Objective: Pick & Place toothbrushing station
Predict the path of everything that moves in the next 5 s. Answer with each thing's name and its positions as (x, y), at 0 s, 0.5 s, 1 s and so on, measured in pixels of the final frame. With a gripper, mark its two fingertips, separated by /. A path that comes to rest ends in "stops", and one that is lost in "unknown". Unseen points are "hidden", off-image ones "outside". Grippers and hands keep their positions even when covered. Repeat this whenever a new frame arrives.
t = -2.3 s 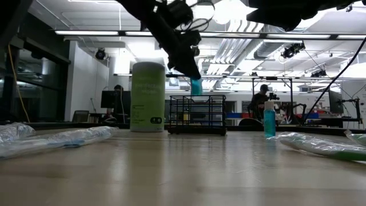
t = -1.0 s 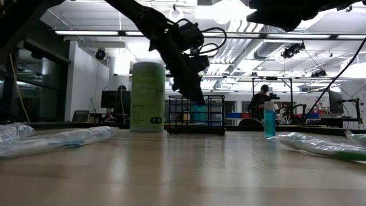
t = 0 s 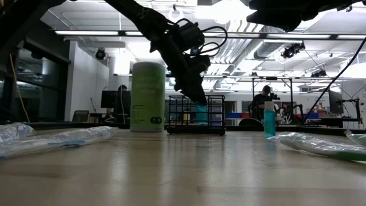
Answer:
robot's left gripper: (203, 105)/(205, 104) (202, 105)/(204, 104) (201, 105)/(203, 104) (203, 105)/(205, 103) (205, 103)/(207, 102) (203, 104)/(206, 103) (204, 102)/(207, 101) (206, 90)/(209, 89) (208, 70)/(210, 67) (199, 51)/(199, 46) (180, 34)/(180, 28)
robot's right gripper: (250, 5)/(247, 17) (250, 5)/(247, 17) (250, 5)/(247, 17) (250, 5)/(247, 17) (250, 5)/(247, 17) (250, 6)/(247, 18) (251, 5)/(247, 17) (251, 6)/(247, 18) (250, 20)/(250, 28) (252, 29)/(252, 37) (252, 33)/(253, 40)

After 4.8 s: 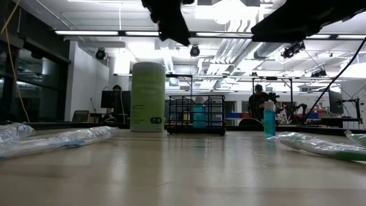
robot's left gripper: (187, 44)/(187, 38) (167, 26)/(167, 20) (145, 46)/(144, 40) (138, 57)/(136, 52) (135, 70)/(132, 66) (136, 69)/(133, 64) (135, 69)/(133, 66) (135, 69)/(133, 65) (135, 69)/(132, 64) (131, 66)/(128, 61) (131, 66)/(128, 61)
robot's right gripper: (252, 31)/(252, 38) (252, 36)/(254, 42) (247, 39)/(251, 45) (250, 36)/(254, 43) (258, 42)/(264, 47) (266, 76)/(275, 78) (267, 75)/(276, 77) (263, 90)/(273, 90) (263, 93)/(274, 93) stops

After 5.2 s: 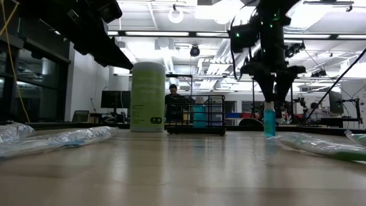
robot's right gripper: (269, 103)/(281, 102) (263, 109)/(273, 109) (263, 117)/(273, 117) (264, 119)/(274, 118) (266, 116)/(276, 116) (263, 111)/(273, 111) stops

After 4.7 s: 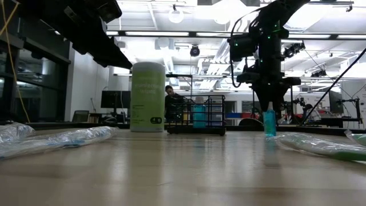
robot's right gripper: (265, 112)/(273, 112) (265, 112)/(272, 112) (267, 119)/(274, 119) (268, 120)/(275, 119) (268, 119)/(275, 119) (262, 111)/(269, 110) (266, 111)/(272, 110) (266, 111)/(272, 110) (275, 117)/(281, 116) (270, 118)/(275, 117) (270, 118)/(275, 117)

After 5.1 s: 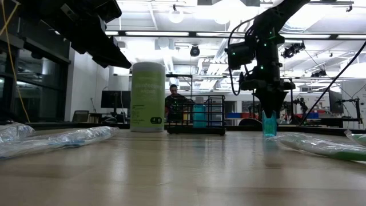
small blue mouthwash bottle: (269, 120) (261, 104) (249, 84) (229, 69) (210, 73) (202, 79) (201, 79) (199, 84) (197, 85) (196, 87) (195, 91)
robot's right gripper: (270, 118)/(274, 117) (265, 111)/(268, 111) (251, 82)/(254, 82) (232, 62)/(235, 63) (207, 70)/(210, 71) (203, 78)/(206, 79) (203, 77)/(206, 78) (201, 83)/(203, 84) (198, 84)/(200, 85) (198, 85)/(200, 86) (196, 92)/(198, 93)

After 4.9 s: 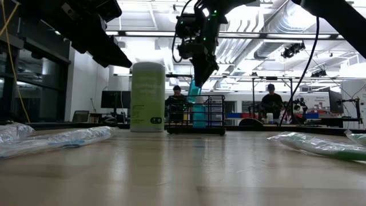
small blue mouthwash bottle: (196, 88) (193, 101) (192, 101) (192, 101) (192, 109) (193, 112) stops
robot's left gripper: (130, 64)/(125, 59) (129, 65)/(124, 59) (129, 65)/(124, 59) (129, 64)/(124, 58) (129, 64)/(124, 58) (129, 64)/(124, 58) (129, 64)/(124, 58) (129, 64)/(124, 58) (129, 64)/(124, 58) (130, 63)/(125, 57) (133, 58)/(129, 51)
robot's right gripper: (197, 86)/(199, 87) (196, 98)/(198, 99) (195, 98)/(197, 99) (194, 98)/(196, 99) (195, 109)/(196, 110) (195, 109)/(197, 110) (194, 107)/(197, 108) (194, 106)/(197, 107) (193, 93)/(195, 94) (195, 61)/(197, 63) (209, 49)/(212, 52)

